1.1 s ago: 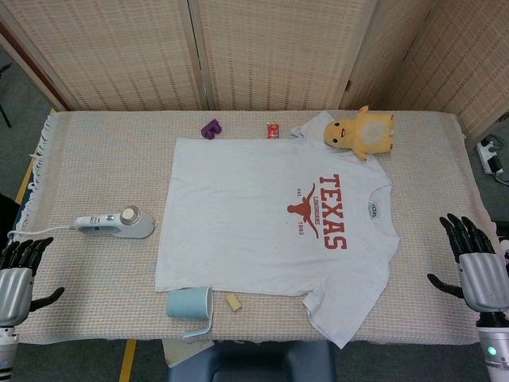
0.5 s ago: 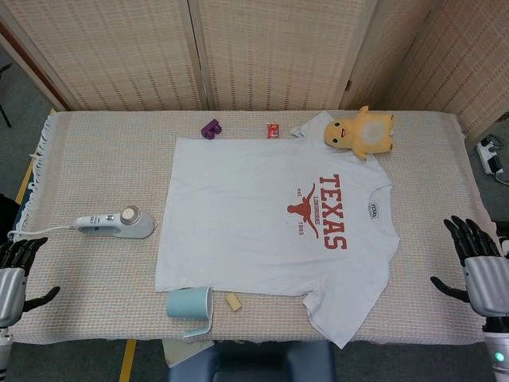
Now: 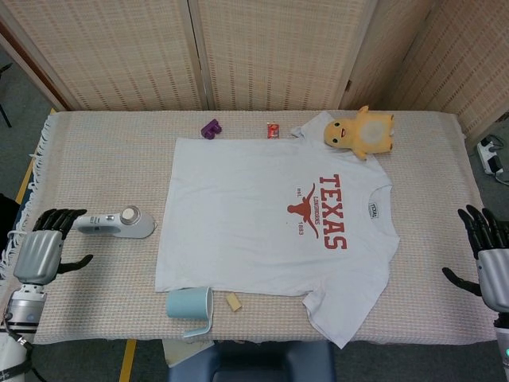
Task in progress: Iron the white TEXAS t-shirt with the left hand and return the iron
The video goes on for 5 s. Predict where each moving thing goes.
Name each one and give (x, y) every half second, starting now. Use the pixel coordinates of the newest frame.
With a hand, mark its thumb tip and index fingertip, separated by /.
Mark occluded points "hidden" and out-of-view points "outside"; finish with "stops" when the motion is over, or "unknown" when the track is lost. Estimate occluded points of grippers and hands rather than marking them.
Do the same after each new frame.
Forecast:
white handheld iron: (118, 224) (118, 224) (118, 224) (118, 224) (120, 224) (122, 217) (141, 216) (177, 220) (216, 224) (202, 216) (154, 200)
left robot hand: (93, 256)/(87, 211) (121, 242)/(118, 193) (118, 232)/(118, 195) (112, 229)/(112, 201) (114, 229)/(114, 210) (116, 223)/(117, 207) (131, 221)/(136, 205) (166, 223)/(172, 208) (207, 224)/(212, 211) (194, 218)/(199, 204) (146, 203)/(149, 189)
right robot hand: (443, 269)/(458, 209) (446, 268)/(462, 208) (447, 269)/(464, 209) (446, 270)/(463, 210) (446, 272)/(463, 213) (419, 279)/(423, 228) (383, 282)/(366, 248) (366, 282)/(342, 258) (359, 284)/(336, 261) (363, 283)/(340, 259) (363, 281)/(339, 258)

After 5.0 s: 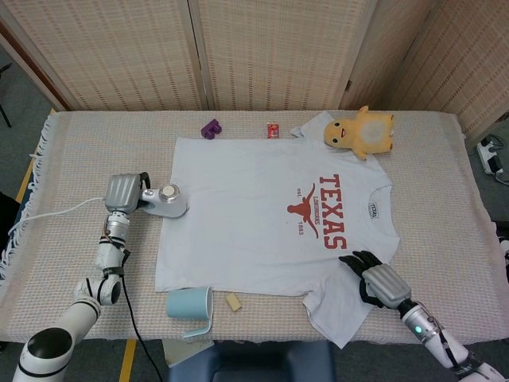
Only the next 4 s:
white handheld iron: (154, 200) (187, 208) (217, 234) (193, 229) (172, 223) (195, 235) (191, 248) (142, 234) (121, 227)
left robot hand: (146, 203)/(149, 189) (178, 210)/(182, 196) (208, 233)/(214, 221) (185, 229)/(189, 216) (164, 224)/(168, 210) (185, 236)/(191, 222) (183, 247)/(188, 234) (134, 237)/(137, 222) (115, 231)/(116, 210)

